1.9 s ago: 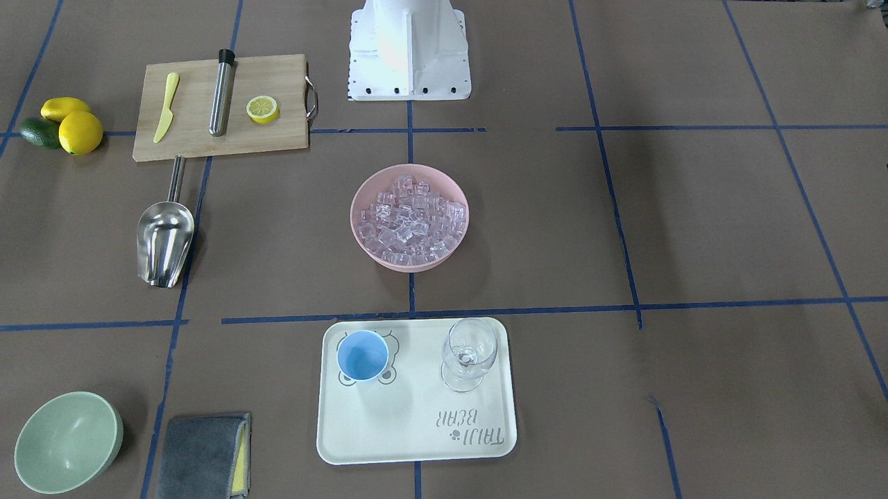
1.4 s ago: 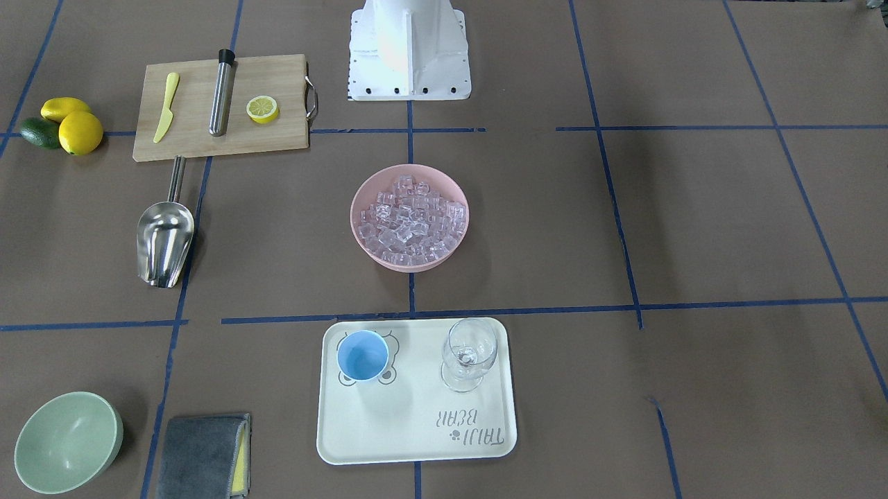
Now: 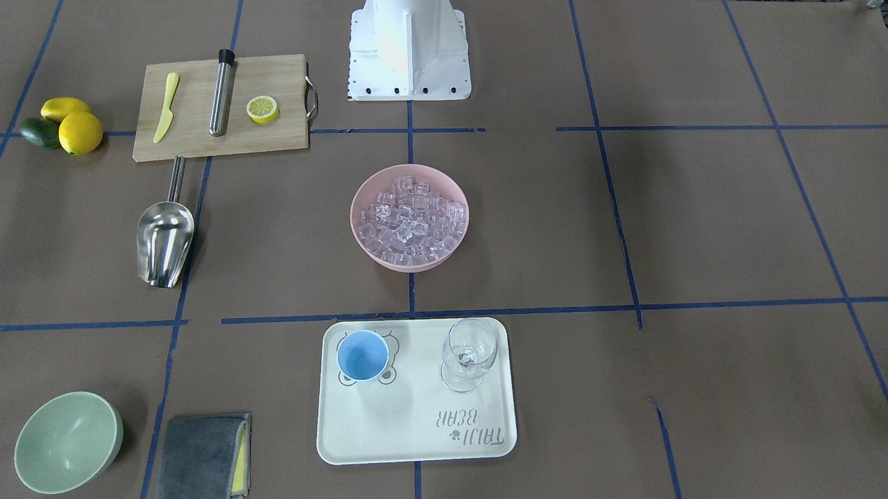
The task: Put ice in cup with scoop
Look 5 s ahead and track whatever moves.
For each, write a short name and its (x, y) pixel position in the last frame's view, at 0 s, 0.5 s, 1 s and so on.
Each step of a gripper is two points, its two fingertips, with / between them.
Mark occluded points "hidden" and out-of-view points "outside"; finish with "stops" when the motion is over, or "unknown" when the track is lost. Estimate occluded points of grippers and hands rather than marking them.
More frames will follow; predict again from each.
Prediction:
robot's left gripper: outside outside outside outside/(835, 241) (713, 276)/(677, 231) (589, 262)/(573, 217) (530, 262)/(521, 219) (488, 252)/(480, 212) (464, 246)/(456, 206) stops
robot's right gripper: outside outside outside outside (8, 192)/outside (91, 196)/(31, 204) (147, 192)/(92, 198) (158, 189)/(103, 194) (161, 188)/(107, 193) (196, 187)/(145, 188) (210, 184)/(161, 182)

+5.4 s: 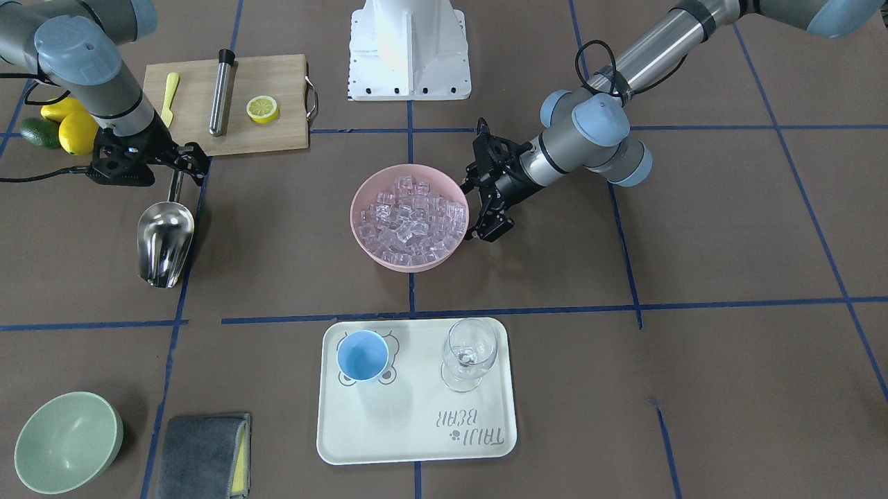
metal scoop: (166, 233) (170, 231) (174, 230) (178, 229) (217, 215) (251, 199) (284, 181) (309, 172) (334, 163) (354, 160) (362, 172)
robot's right gripper: (200, 182)/(154, 179) (200, 179)/(159, 177) (189, 180)/(175, 179) (195, 175)/(184, 175) (206, 164)/(195, 167) (225, 158)/(215, 164) (253, 131)/(243, 137) (283, 107)/(273, 113) (281, 106)/(273, 113) (297, 112)/(290, 119) (310, 122)/(303, 129)

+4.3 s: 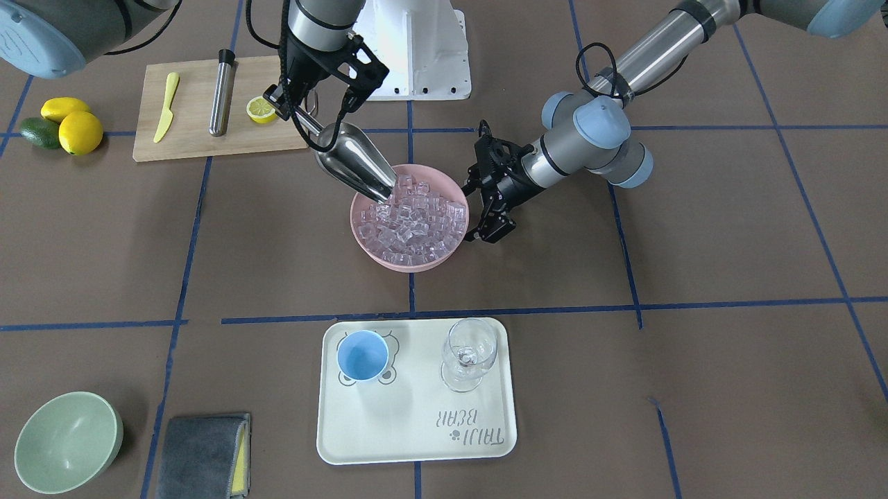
metal scoop: (351, 157) (360, 168) (370, 180) (389, 191) (398, 199) (406, 207) (410, 211) (412, 213) (407, 204) (402, 195) (388, 205)
pink bowl of ice: (409, 218) (409, 218) (409, 218) (411, 220) (411, 220) (412, 220) (413, 227) (413, 236) stops
clear ice cube: (420, 229) (420, 229) (421, 229) (425, 232) (432, 235) (440, 239) (443, 243) (445, 245) (443, 234) (441, 223) (422, 229)
robot's right gripper: (291, 109)/(283, 116) (309, 120)/(302, 128) (316, 127)/(308, 134) (333, 145)/(326, 152) (344, 160)/(338, 167) (348, 167)/(341, 174) (351, 170)/(344, 177) (356, 172)/(349, 179) (340, 168)/(332, 175) stops

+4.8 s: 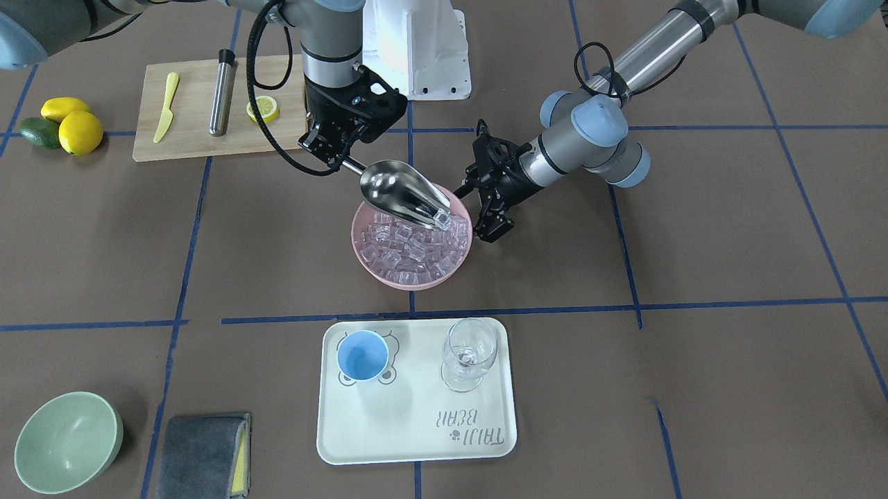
metal scoop: (400, 190) (376, 222) (353, 253) (333, 276) (323, 277) (314, 278) (307, 279) (309, 279) (305, 277) (257, 266) (210, 255)
clear ice cube: (440, 218) (403, 241) (365, 265) (337, 283) (331, 290) (326, 297) (327, 310) (345, 338) (361, 362) stops
robot's right gripper: (343, 162)/(335, 169) (337, 169)/(328, 176) (306, 199)/(295, 206) (277, 228)/(265, 236) (255, 220)/(243, 228) (242, 203)/(230, 212) (243, 204)/(232, 213) (243, 204)/(232, 213) (244, 203)/(233, 212) (245, 201)/(232, 210) (219, 200)/(203, 205)

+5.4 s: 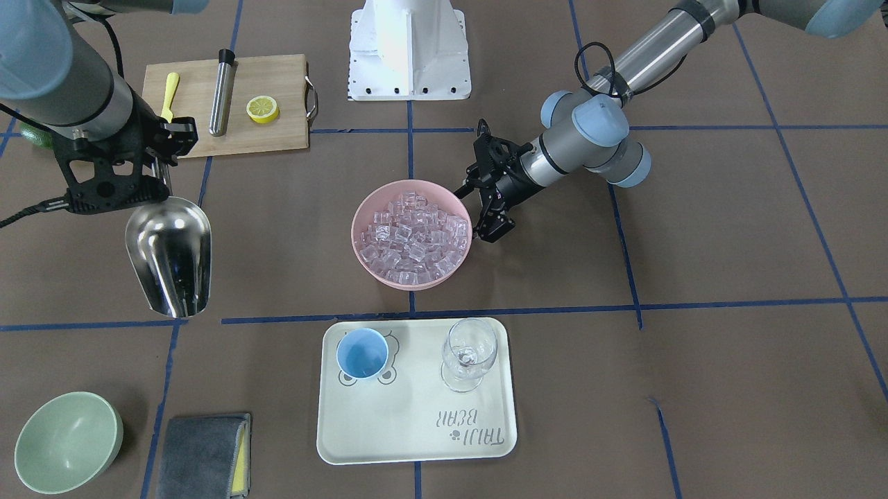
metal scoop: (168, 245) (137, 226) (110, 210) (131, 213) (152, 217) stops
robot's left gripper: (461, 245)/(453, 206) (464, 247)/(455, 208) (463, 247)/(455, 208) (463, 247)/(454, 207) (463, 246)/(454, 207) (463, 246)/(454, 207) (464, 247)/(455, 208) (478, 257)/(467, 217) (544, 280)/(524, 239) (670, 304)/(636, 260) (864, 305)/(805, 272)
robot's right gripper: (172, 160)/(156, 162) (134, 136)/(119, 137) (140, 143)/(128, 143) (171, 161)/(161, 161) (182, 164)/(172, 164) (189, 165)/(168, 164) (185, 171)/(140, 170) (93, 190)/(37, 199) outside outside outside

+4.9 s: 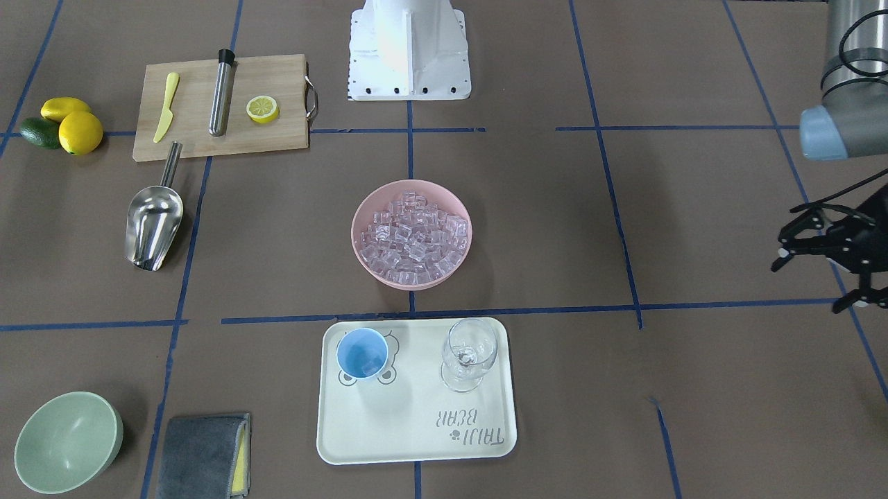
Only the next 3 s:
robot's left gripper: (825, 308)/(770, 271) outside outside outside outside stops

